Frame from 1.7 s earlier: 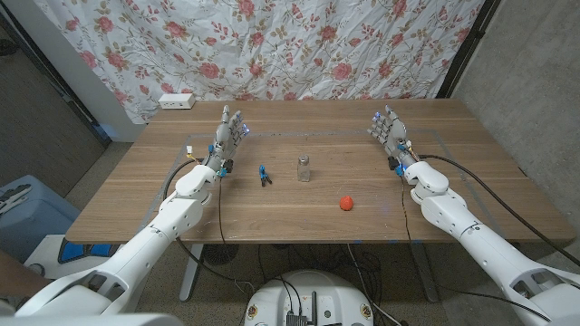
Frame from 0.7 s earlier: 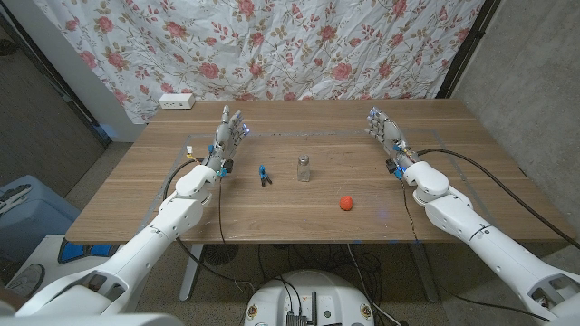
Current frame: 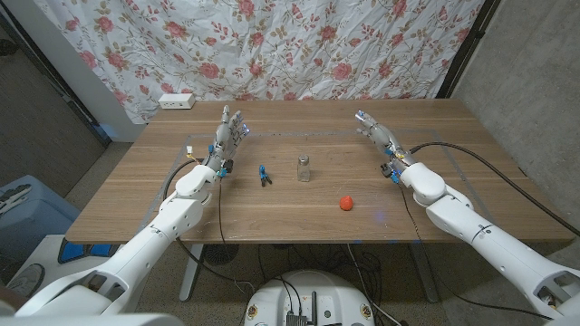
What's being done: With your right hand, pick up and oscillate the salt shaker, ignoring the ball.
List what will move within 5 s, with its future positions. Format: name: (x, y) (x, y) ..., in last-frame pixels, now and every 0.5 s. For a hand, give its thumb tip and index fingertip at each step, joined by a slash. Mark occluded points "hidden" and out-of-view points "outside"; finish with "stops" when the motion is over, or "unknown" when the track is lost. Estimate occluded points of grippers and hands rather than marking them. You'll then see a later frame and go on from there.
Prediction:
orange ball: (346, 203) (346, 203) (346, 203) (346, 203) (346, 203) (346, 203) (346, 203) (343, 203) (338, 205) stops
right hand: (356, 115)/(360, 111) (345, 126)/(350, 117) (334, 137)/(341, 122) (324, 148)/(332, 128) (314, 158)/(322, 134) (310, 165)/(318, 139) (305, 171)/(314, 143) (302, 174)/(310, 147) (299, 176)/(307, 151) (296, 178)/(303, 154) (297, 178)/(302, 157)

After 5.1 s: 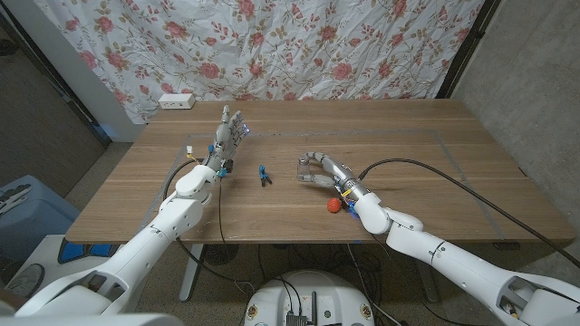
glass salt shaker: (304, 168) (304, 168) (304, 168) (304, 167) (305, 164) (306, 159) (308, 155) (311, 148) (314, 142) (315, 137) (317, 131)
right hand: (297, 177)/(302, 158) (300, 177)/(303, 160) (301, 175)/(303, 160) (301, 174)/(303, 160) (302, 171)/(304, 157) (303, 167)/(305, 152) (305, 163)/(307, 147) (307, 156)/(310, 142) (310, 150)/(313, 136) (313, 144)/(315, 131) (314, 139)/(317, 126)

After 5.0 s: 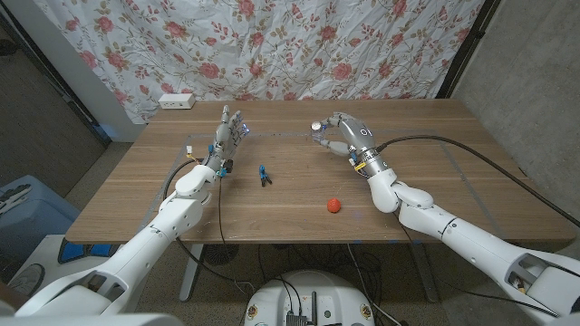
glass salt shaker: (317, 131) (316, 127) (316, 125) (317, 122) (316, 122) (316, 122) (316, 121) (318, 121) (321, 118) (325, 112) (326, 108)
right hand: (314, 139)/(317, 126) (314, 135)/(317, 121) (315, 131)/(317, 118) (316, 128)/(317, 115) (318, 127)/(317, 114) (319, 126)/(316, 113) (320, 126)/(317, 113) (323, 125)/(318, 112) (327, 121)/(320, 108) (331, 115)/(324, 103) (332, 112)/(325, 99)

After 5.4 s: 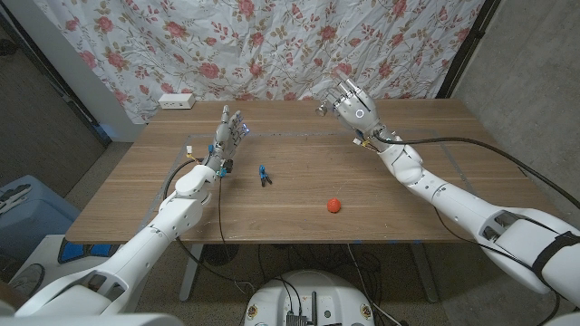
glass salt shaker: (326, 106) (323, 116) (320, 126) (320, 131) (322, 118) (325, 104) (325, 101) (325, 104) (323, 111) (319, 122) (317, 129)
right hand: (333, 110)/(326, 97) (329, 119)/(323, 107) (327, 129)/(320, 117) (326, 134)/(320, 122) (328, 121)/(323, 109) (331, 106)/(326, 94) (332, 104)/(327, 91) (332, 108)/(326, 95) (330, 115)/(324, 102) (325, 126)/(319, 113) (323, 132)/(316, 120)

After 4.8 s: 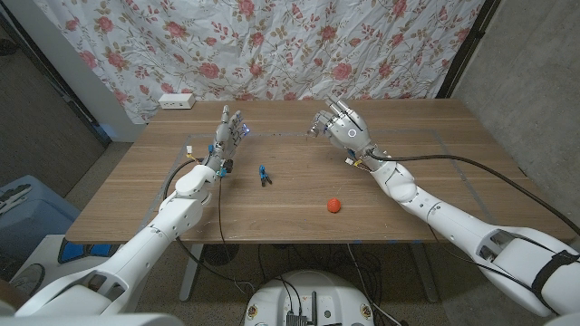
glass salt shaker: (317, 128) (317, 130) (319, 123) (324, 109) (328, 95) (329, 98) (329, 105) (326, 101) (327, 94) stops
right hand: (324, 130)/(316, 119) (323, 133)/(316, 121) (326, 126)/(319, 114) (330, 113)/(324, 100) (335, 100)/(329, 86) (336, 102)/(330, 89) (334, 109)/(329, 96) (331, 105)/(328, 92) (330, 100)/(328, 86) (332, 101)/(331, 87) (331, 102)/(333, 87)

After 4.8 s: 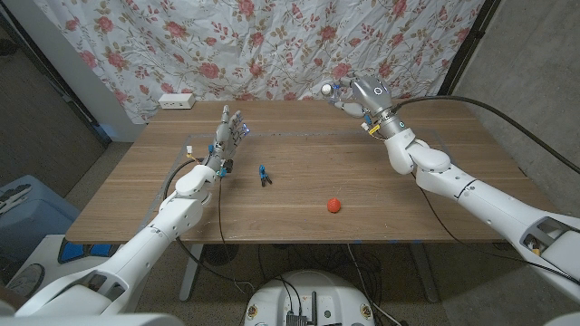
glass salt shaker: (330, 93) (331, 93) (333, 95) (332, 98) (330, 102) (329, 110) (326, 118) (323, 126) (321, 133) (319, 140) (316, 146)
right hand: (331, 101)/(333, 87) (331, 102)/(333, 88) (332, 103)/(334, 90) (331, 105)/(333, 92) (330, 110)/(331, 98) (328, 117)/(330, 106) (325, 124)/(327, 114) (322, 132)/(324, 121) (320, 140)/(322, 129) (317, 146)/(319, 136) (315, 152)/(317, 141)

